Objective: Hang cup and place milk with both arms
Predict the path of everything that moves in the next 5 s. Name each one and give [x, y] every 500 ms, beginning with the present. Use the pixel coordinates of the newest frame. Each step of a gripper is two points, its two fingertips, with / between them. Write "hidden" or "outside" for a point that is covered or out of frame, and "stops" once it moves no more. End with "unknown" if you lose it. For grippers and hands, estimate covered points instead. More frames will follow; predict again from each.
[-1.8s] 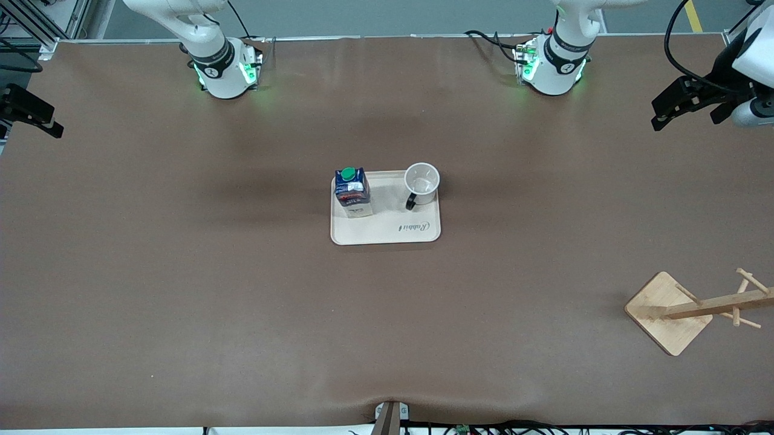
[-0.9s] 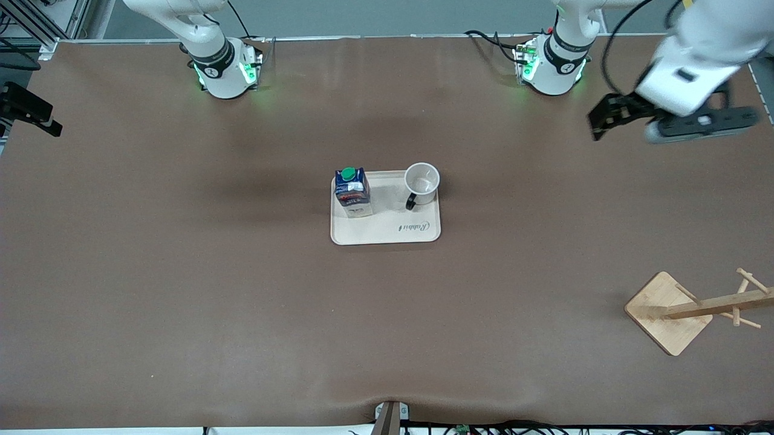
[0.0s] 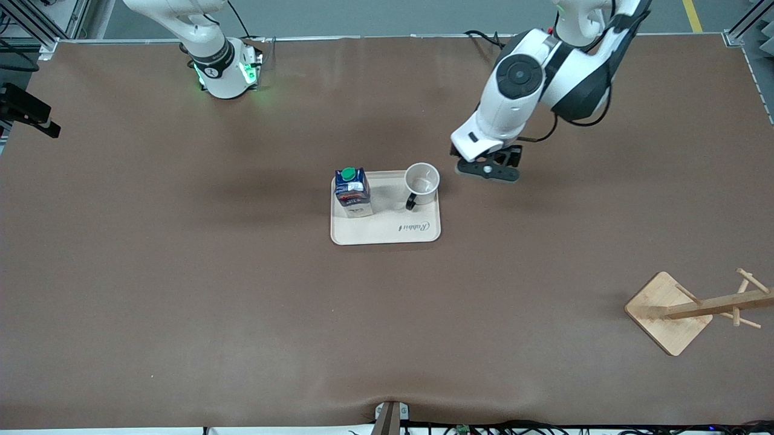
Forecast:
white smiley mug: [421, 184] [421, 184] [421, 184] [421, 185] [441, 199] [497, 217] [543, 232] [589, 241] [645, 226] [672, 218] [698, 215]
robot's left gripper: [463, 160]/[498, 167] [433, 166]/[463, 176] [426, 173]/[446, 181] [436, 184]/[438, 185] [452, 200]/[454, 201] [530, 220]/[533, 220] [557, 221]/[559, 220] [602, 228]/[604, 226] [653, 216]/[655, 214] [693, 209]/[696, 208] [718, 208]/[721, 207]
robot's right gripper: [4, 134]/[58, 133] [10, 140]/[63, 139] [37, 167]/[86, 166] [53, 176]/[99, 175] [101, 179]/[140, 176] [187, 176]/[226, 176] [271, 181]/[310, 180] [313, 186]/[350, 186] [329, 188]/[365, 188] [333, 188]/[368, 188] [342, 191]/[369, 191]

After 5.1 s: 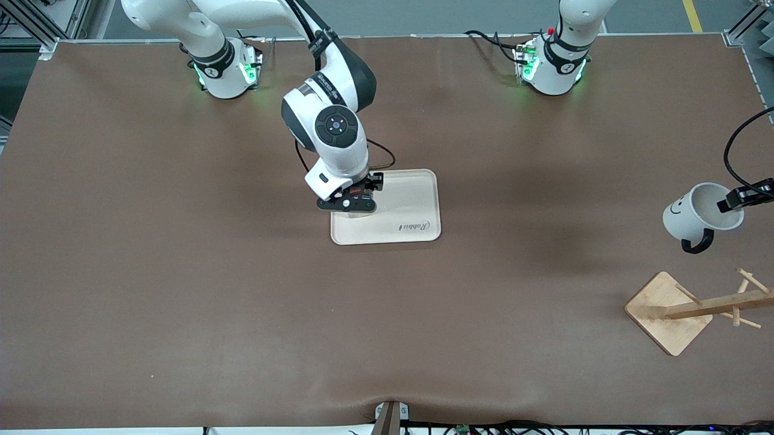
white smiley mug: [703, 214] [716, 219] [724, 230] [729, 239] [735, 246] [735, 255] [731, 265] [728, 274] stops
blue milk carton: [352, 192] [324, 192] [276, 201] [207, 210] [162, 214] [151, 214] [152, 211] stops
robot's left gripper: [721, 208]/[723, 207] [739, 213]/[742, 213] [743, 225]/[746, 225] [749, 233]/[751, 233] [754, 238]/[757, 238] [753, 245]/[757, 244] [736, 248]/[760, 242] [716, 227]/[753, 216] [714, 210]/[762, 199] [704, 190]/[757, 179] [685, 177]/[738, 166]
robot's right gripper: [342, 190]/[369, 191] [320, 188]/[346, 195] [255, 197]/[282, 208] [172, 216]/[199, 223] [130, 219]/[154, 222] [121, 218]/[143, 219] [123, 207]/[145, 212] [122, 206]/[143, 211] [118, 203]/[147, 211] [109, 201]/[139, 209] [79, 194]/[113, 201]

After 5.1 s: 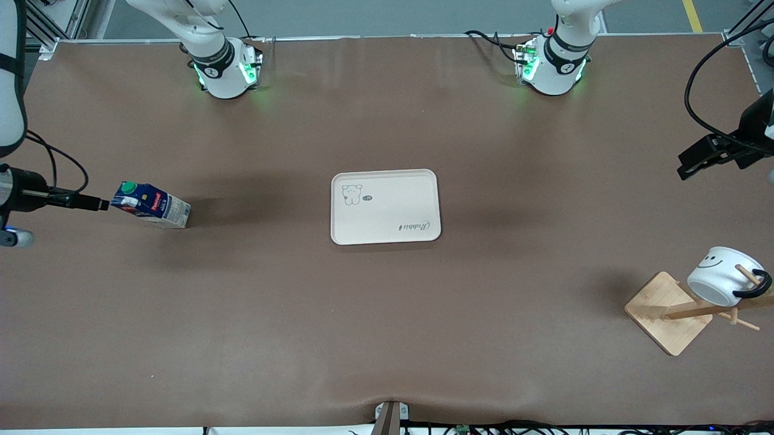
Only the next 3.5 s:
robot's left gripper: [683, 175]/[735, 165] [671, 159]/[723, 152] [659, 142]/[710, 136] stops
robot's right gripper: [71, 198]/[106, 205] [48, 217]/[88, 223] [56, 192]/[95, 196] [22, 182]/[68, 186] [36, 167]/[81, 170] [20, 156]/[70, 160] stops

